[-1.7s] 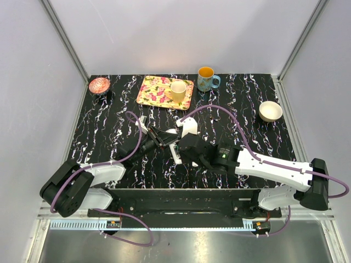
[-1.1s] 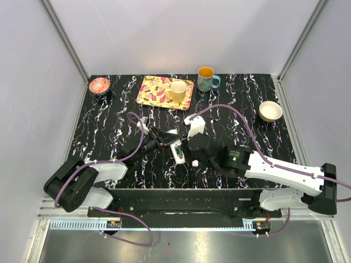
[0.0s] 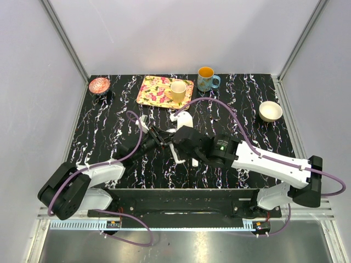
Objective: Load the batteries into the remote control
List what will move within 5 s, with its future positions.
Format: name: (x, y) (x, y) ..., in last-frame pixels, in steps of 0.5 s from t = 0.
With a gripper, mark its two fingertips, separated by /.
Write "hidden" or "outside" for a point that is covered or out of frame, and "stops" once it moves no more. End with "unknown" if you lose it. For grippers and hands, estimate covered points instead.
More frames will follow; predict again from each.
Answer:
right gripper: (175, 144)/(177, 150) (174, 143)/(176, 149) (174, 143)/(176, 149) (175, 142)/(177, 148) (178, 141)/(180, 147) (180, 138)/(182, 145) (180, 136)/(181, 142) (180, 137)/(181, 143) stops

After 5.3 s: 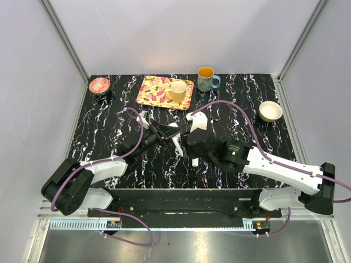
right gripper: (182, 138)/(183, 146) (185, 139)/(189, 148) (182, 140)/(190, 146) (179, 138)/(190, 145) stops

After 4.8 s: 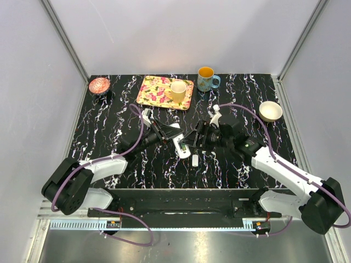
white remote control: (180, 141) (175, 145) (166, 150) (166, 154) (166, 155) (166, 155) (166, 155) (166, 155) (171, 150) (180, 141) (187, 142)
green battery: (182, 145) (177, 149) (170, 155) (169, 160) (169, 161) (169, 161) (169, 161) (169, 161) (173, 155) (183, 145) (189, 147)
white battery cover: (195, 161) (195, 161) (195, 161) (195, 161) (197, 160) (197, 160) (197, 160) (197, 160) (198, 149) (197, 145) hidden
left gripper: (183, 130)/(179, 135) (178, 134)/(174, 139) (170, 140)/(165, 145) (169, 145)/(164, 149) (169, 145)/(164, 150) (169, 145)/(164, 150) (169, 145)/(164, 150) (169, 145)/(164, 150) (174, 140)/(169, 145) (183, 131)/(178, 136) (189, 132)/(185, 137)
right gripper: (180, 141)/(188, 145) (187, 144)/(193, 148) (194, 155)/(200, 157) (188, 161)/(201, 159) (190, 162)/(202, 159) (191, 162)/(202, 160) (192, 162)/(201, 161) (194, 163)/(201, 162) (197, 152)/(202, 156) (198, 148)/(201, 153) (192, 149)/(196, 154)

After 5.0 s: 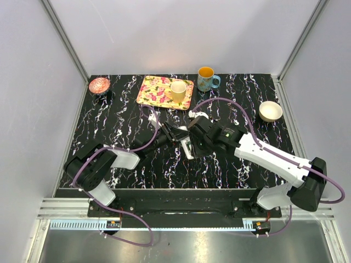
right gripper: (191, 149)/(196, 155) (190, 149)/(194, 154) (190, 149)/(194, 154) (190, 148)/(194, 153) (190, 148)/(194, 153) (190, 149)/(194, 153) (189, 150)/(195, 153) (189, 149)/(196, 149) (192, 144)/(199, 147) (189, 145)/(196, 148) (186, 146)/(193, 149)

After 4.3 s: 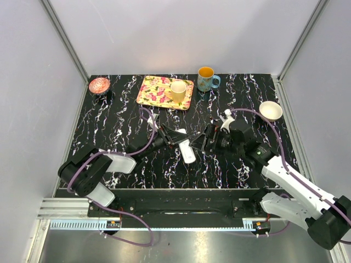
right gripper: (190, 144)/(197, 148) (187, 146)/(194, 149) (185, 147)/(192, 150) (183, 148)/(190, 151) (182, 148)/(189, 151) (183, 149)/(189, 151) (182, 148)/(189, 150) (182, 146)/(189, 149) (184, 148)/(190, 151) stops

